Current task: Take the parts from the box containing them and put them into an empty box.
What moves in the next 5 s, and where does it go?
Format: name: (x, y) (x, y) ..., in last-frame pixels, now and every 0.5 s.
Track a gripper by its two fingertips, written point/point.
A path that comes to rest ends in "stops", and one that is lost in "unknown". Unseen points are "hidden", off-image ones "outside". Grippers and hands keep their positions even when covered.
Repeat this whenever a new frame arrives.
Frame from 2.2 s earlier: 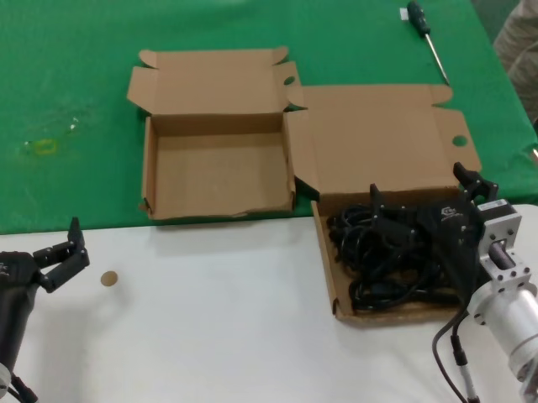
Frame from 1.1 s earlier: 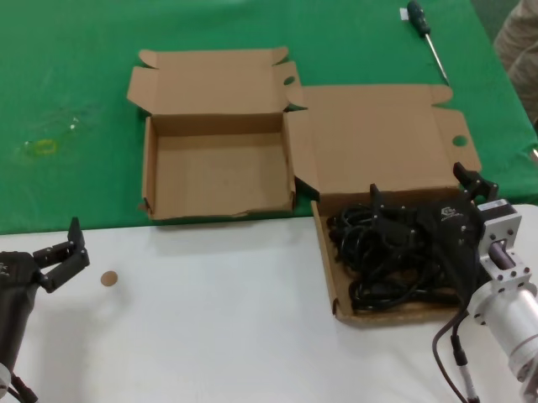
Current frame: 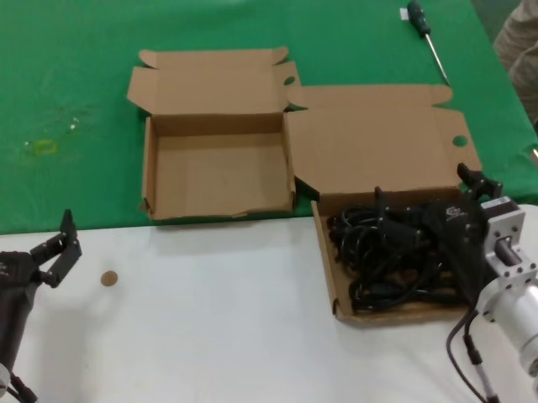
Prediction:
bundled black power cable: (398, 234) (398, 234) (398, 234) (398, 234) (398, 234) (398, 233) (397, 224) (390, 210) (321, 165) (229, 149) (197, 150)
robot's left gripper: outside/(69, 215) (6, 214)/(56, 210) (24, 209)/(41, 208) (28, 209)/(36, 208) stops
robot's right gripper: (384, 192)/(463, 169) (399, 208)/(463, 151) (430, 265)/(446, 179) (447, 279)/(434, 196) (432, 266)/(420, 193) (417, 253)/(409, 207) (413, 241)/(409, 218) (402, 217)/(400, 202) (333, 174)/(332, 160) (241, 155)/(240, 141) (203, 157)/(202, 143)

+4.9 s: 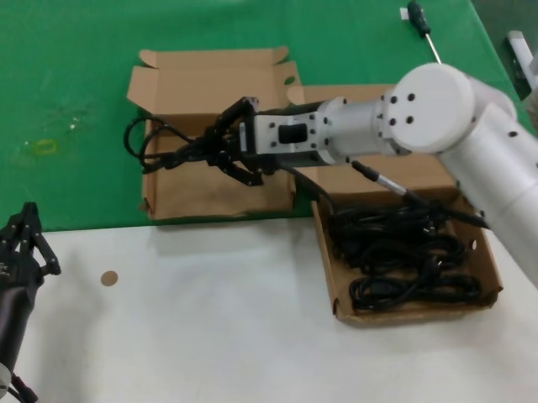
bundled black power cable: (195, 149) (203, 151) (211, 147) (210, 155) stops
robot's left gripper: (29, 209)/(36, 208) (29, 209)/(36, 208) (29, 209)/(36, 208) (29, 209)/(36, 208) (29, 209)/(36, 208) (28, 209)/(37, 208) (19, 210)/(45, 209) outside/(62, 212) outside/(72, 216) outside/(76, 219) outside/(76, 219)
robot's right gripper: (205, 156)/(204, 142) (211, 157)/(210, 144) (217, 152)/(216, 139) (213, 152)/(212, 129) (223, 151)/(222, 104) (226, 161)/(228, 93) (221, 173)/(242, 96) (234, 175)/(276, 106) (269, 176)/(329, 122) (322, 181)/(394, 145) (375, 190)/(455, 169)

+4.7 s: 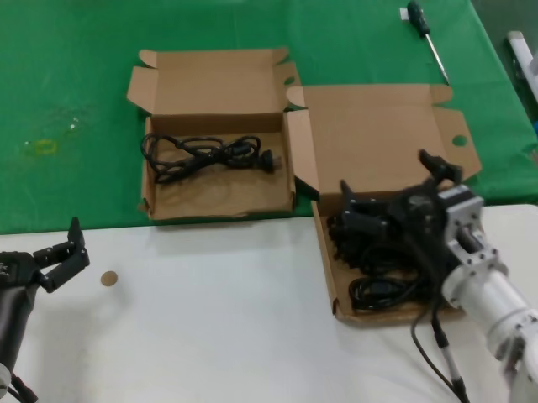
robot's right gripper: (347, 185)/(423, 156) (377, 191)/(457, 170) stops

